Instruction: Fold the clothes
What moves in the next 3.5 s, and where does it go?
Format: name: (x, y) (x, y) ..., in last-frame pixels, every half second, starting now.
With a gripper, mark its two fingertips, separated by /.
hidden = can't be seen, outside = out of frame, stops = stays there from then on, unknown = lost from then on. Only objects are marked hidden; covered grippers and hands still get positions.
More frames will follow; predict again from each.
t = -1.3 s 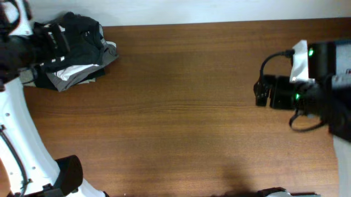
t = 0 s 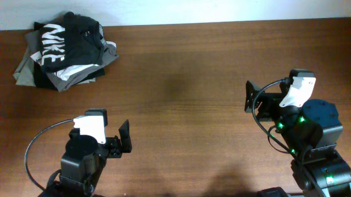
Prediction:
robot's left gripper: (94, 122)/(127, 122) (94, 122)/(126, 122) (93, 122)/(126, 122) (93, 122)/(126, 122) (92, 123)/(125, 122) (84, 124)/(115, 121) (87, 126)/(117, 126) (87, 126)/(117, 126)
robot's right gripper: (248, 82)/(280, 83) (257, 101)/(289, 100) (256, 113)/(284, 113) (250, 119)/(278, 118) stops

